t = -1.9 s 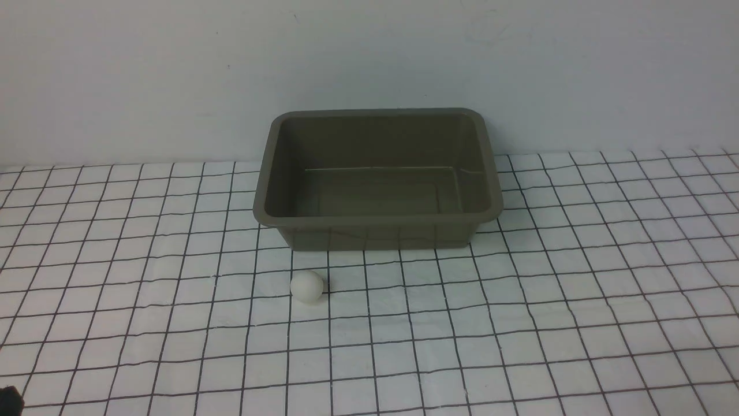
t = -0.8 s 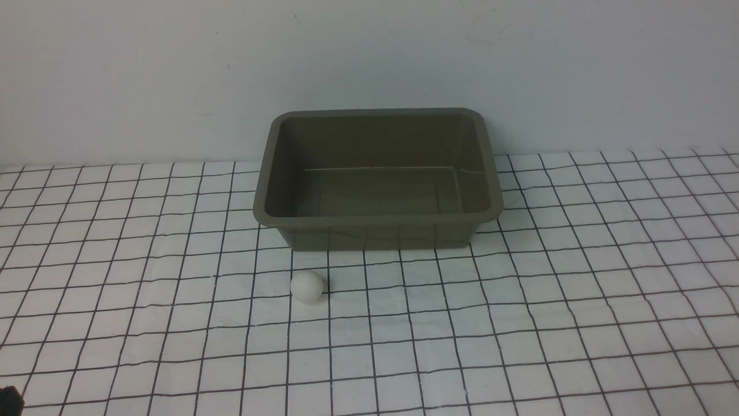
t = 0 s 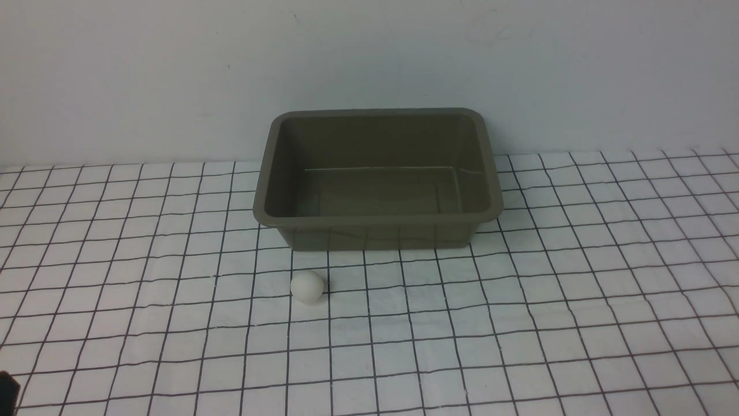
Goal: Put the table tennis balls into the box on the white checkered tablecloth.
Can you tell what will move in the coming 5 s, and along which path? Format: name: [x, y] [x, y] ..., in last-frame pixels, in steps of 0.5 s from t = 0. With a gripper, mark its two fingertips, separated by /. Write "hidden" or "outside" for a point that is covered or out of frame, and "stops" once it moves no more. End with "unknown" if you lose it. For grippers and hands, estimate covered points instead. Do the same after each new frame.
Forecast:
robot's left gripper: [7, 378]/[7, 378] outside [32, 271]/[32, 271] [195, 273]/[202, 275] [297, 265]/[304, 270] [281, 259]/[322, 287] [288, 266]/[329, 291] [300, 274]/[336, 296] [309, 291]/[331, 303] [310, 165]/[337, 180] [327, 153]/[350, 167]

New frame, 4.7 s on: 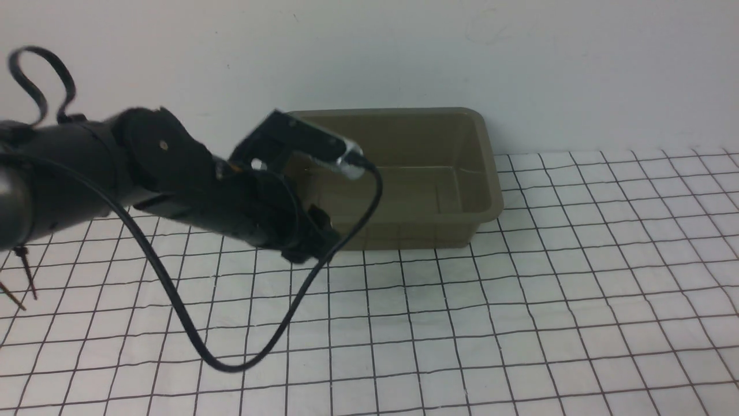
white table tennis ball: hidden hidden hidden [325, 202] [334, 208] [350, 217] hidden [356, 225] [338, 228] hidden [339, 226]
robot's left gripper: [316, 133]/[343, 146] [328, 148]/[355, 164] [331, 108]/[360, 128] [251, 112]/[251, 112] [181, 264]/[181, 264] [165, 370]/[165, 370] [87, 306]/[87, 306] [33, 373]/[33, 373] [21, 371]/[21, 371] [58, 389]/[58, 389] outside

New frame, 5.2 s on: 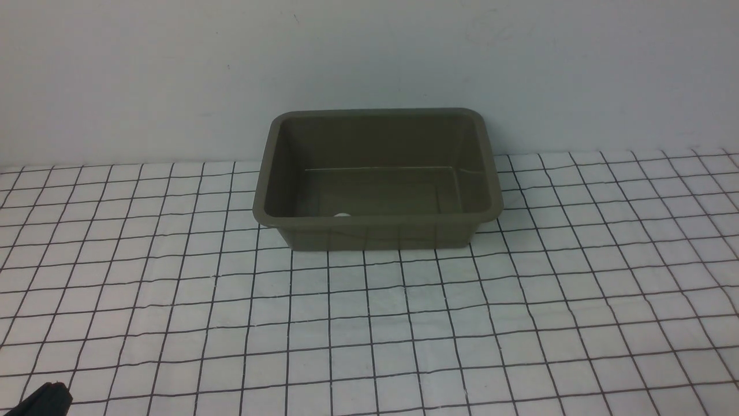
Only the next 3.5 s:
robot's left gripper: [0, 356]/[0, 356] [7, 377]/[7, 377] outside stops

